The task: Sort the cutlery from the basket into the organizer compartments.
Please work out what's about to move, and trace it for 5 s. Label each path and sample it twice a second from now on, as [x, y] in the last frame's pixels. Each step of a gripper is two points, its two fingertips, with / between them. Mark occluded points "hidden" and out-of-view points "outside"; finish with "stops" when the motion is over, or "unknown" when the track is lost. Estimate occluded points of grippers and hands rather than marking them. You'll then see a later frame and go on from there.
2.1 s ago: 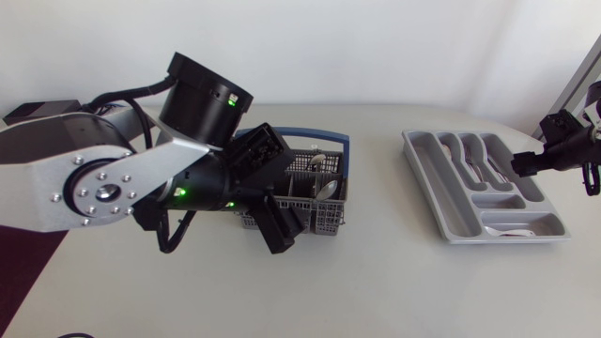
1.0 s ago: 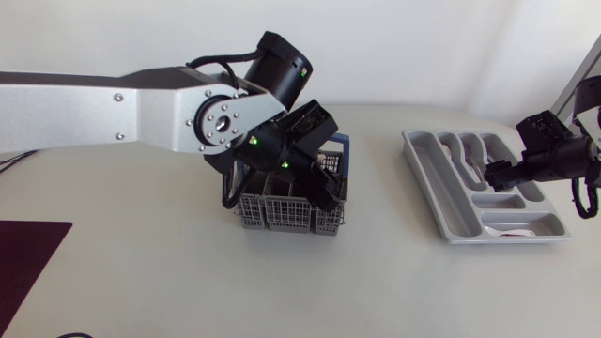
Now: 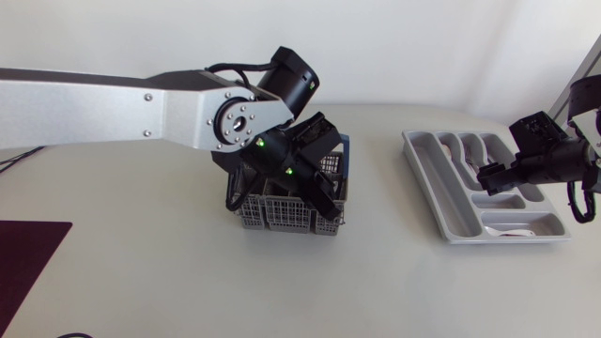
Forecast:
large metal spoon: hidden hidden [309, 141] [320, 138] [336, 148] [354, 191] [364, 205] [383, 198] [402, 192] [464, 139] [486, 121]
robot's left gripper: [329, 203]/[332, 207] [327, 193]/[327, 193] [319, 150]/[320, 151] [311, 95]/[312, 95] [342, 149]/[342, 150] [360, 198]/[360, 198] [369, 214]/[369, 214] [370, 217]/[370, 217] [347, 152]/[367, 180] [255, 75]/[292, 89] [214, 95]/[252, 115]
robot's right gripper: [474, 181]/[511, 169] [472, 183]/[508, 171] [468, 178]/[506, 163] [444, 176]/[479, 150] [393, 210]/[419, 168] [358, 242]/[374, 200] [352, 238]/[360, 217] [352, 235]/[353, 232] [363, 242]/[363, 242] [452, 157]/[452, 157] [482, 129]/[482, 129]

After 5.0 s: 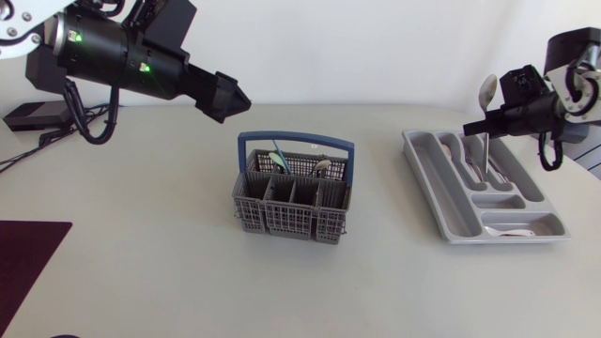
large metal spoon: [486, 121] [469, 147] [464, 154] [458, 161] [456, 164] [456, 164] [456, 164] [456, 164] hidden hidden [456, 164]
gray cutlery basket with blue handle: [293, 191] [293, 191] [293, 191] [293, 191] [293, 191] [293, 191] [293, 191] [288, 194] [286, 207] [286, 213] [285, 217]
blue chopstick: [286, 166] [286, 166] [286, 166] [286, 166] [286, 166] [286, 166] [286, 166] [290, 172] [302, 180] [311, 189] [319, 199]
light green spoon: [283, 167] [283, 167] [283, 167] [283, 167] [283, 167] [283, 167] [283, 167] [286, 169] [300, 183] [309, 193] [316, 202]
robot's left gripper: [214, 95]/[252, 115] [197, 116]/[233, 137] [192, 120]/[228, 142] [185, 118]/[223, 141] [190, 169]/[220, 193] [216, 203]/[227, 215] [234, 223]/[234, 224] [231, 213]/[231, 213] [237, 194]/[237, 194] [261, 189]/[261, 189] [227, 197]/[227, 197]
robot's right gripper: [482, 129]/[482, 129] [469, 150]/[469, 150] [455, 162]/[456, 162] [452, 158]/[472, 155] [414, 146]/[440, 141] [370, 152]/[377, 150] [345, 159]/[346, 159] [341, 176]/[341, 176] [334, 215]/[335, 215] [334, 234]/[334, 234] [372, 173]/[372, 173]

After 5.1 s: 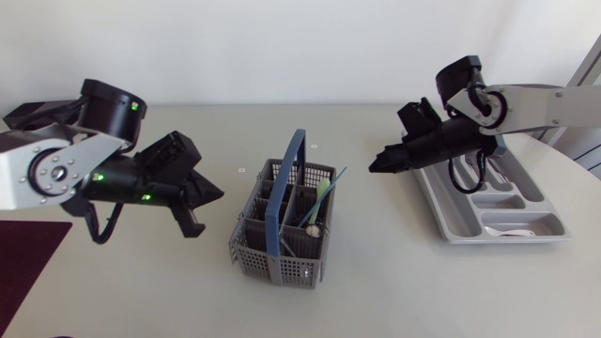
gray cutlery basket with blue handle: [285, 218] [285, 218] [285, 218] [289, 216] [300, 207] [303, 201] [302, 197] stops
blue chopstick: [320, 200] [320, 200] [320, 200] [324, 201] [324, 209] [319, 216] [316, 214] [317, 208] [317, 207] [317, 207] hidden
light green spoon: [317, 203] [317, 203] [317, 203] [322, 203] [326, 208] [323, 214] [319, 212] [318, 208] [318, 207] [318, 207] hidden
robot's left gripper: [224, 201]/[224, 201] [223, 270]/[223, 270] [243, 282]/[243, 282] [250, 267]/[250, 267] [243, 227]/[243, 228] [251, 198]/[251, 198] [252, 190]/[252, 190] [244, 186]/[244, 186] [227, 165]/[231, 173] [283, 190]/[289, 206] [321, 201]/[325, 219]
robot's right gripper: [369, 171]/[370, 171] [350, 158]/[350, 158] [327, 165]/[328, 165] [331, 177]/[332, 177] [350, 190]/[351, 190] [359, 204]/[360, 204] [357, 206]/[358, 206] [361, 192]/[363, 192] [376, 187]/[388, 182] [394, 200]/[409, 191] [400, 206]/[414, 197]

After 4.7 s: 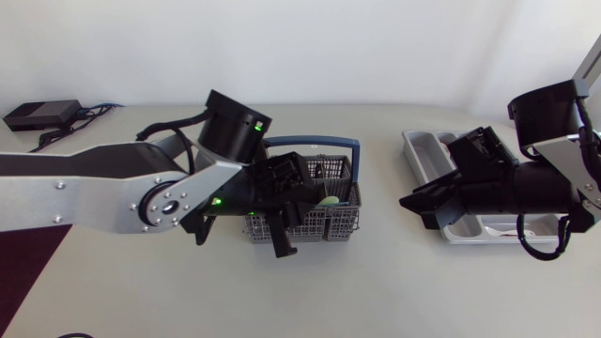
blue chopstick: [317, 207] hidden hidden hidden [293, 145] [313, 146] [334, 146] [336, 146] [337, 147] [355, 146] [398, 144]
robot's left gripper: [307, 197]/[311, 215] [330, 205]/[333, 223] [341, 205]/[343, 216] [341, 200]/[342, 201] [315, 132]/[315, 132] [310, 78]/[310, 78] [336, 99]/[336, 99] [339, 103]/[339, 103] [337, 102]/[337, 102] [324, 89]/[336, 88] [267, 41]/[301, 35]
robot's right gripper: [398, 204]/[413, 195] [403, 206]/[417, 197] [406, 207]/[420, 198] [407, 212]/[422, 202] [400, 206]/[413, 194] [380, 176]/[398, 156] [343, 169]/[362, 150] [328, 166]/[344, 151] [325, 168]/[330, 163] [327, 173]/[328, 173] [389, 165]/[389, 165]

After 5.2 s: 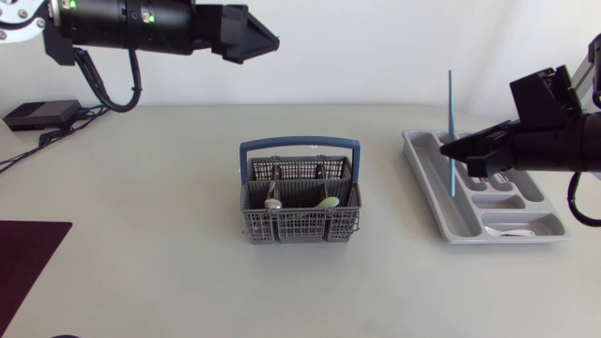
blue chopstick: [452, 133] [458, 178] hidden hidden hidden hidden hidden hidden hidden hidden hidden
robot's left gripper: [245, 49]/[283, 56] [231, 126]/[264, 161] [241, 168]/[267, 213] [249, 179]/[271, 227] [253, 184]/[275, 232] [268, 188]/[288, 232] [271, 192]/[290, 236] stops
robot's right gripper: [439, 153]/[439, 152] [452, 189]/[453, 189] [440, 196]/[441, 196] [437, 189]/[453, 189] [397, 171]/[416, 175] [361, 182]/[379, 186] [340, 193]/[359, 199] [328, 203]/[344, 208] [321, 200]/[334, 203] [317, 198]/[327, 200] [315, 203]/[319, 204]

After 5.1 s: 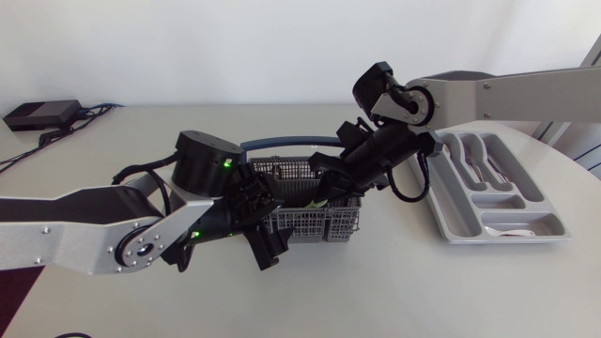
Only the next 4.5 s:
light green spoon: [311, 207] [305, 204] [339, 183] [410, 170] [528, 207] [514, 230] stops
robot's left gripper: [274, 194]/[293, 237] [273, 193]/[292, 235] [268, 190]/[287, 233] [264, 184]/[285, 228] [262, 183]/[283, 228] [261, 186]/[281, 230] [259, 185]/[279, 230] [256, 180]/[277, 226] [242, 175]/[265, 220] [225, 187]/[249, 227]
robot's right gripper: [314, 203]/[318, 204] [311, 198]/[312, 198] [325, 174]/[325, 174] [424, 163]/[424, 163] [528, 206]/[528, 206] [547, 225]/[548, 225] [517, 230]/[527, 230] [497, 213]/[533, 210] [452, 182]/[490, 177] [390, 186]/[427, 174]

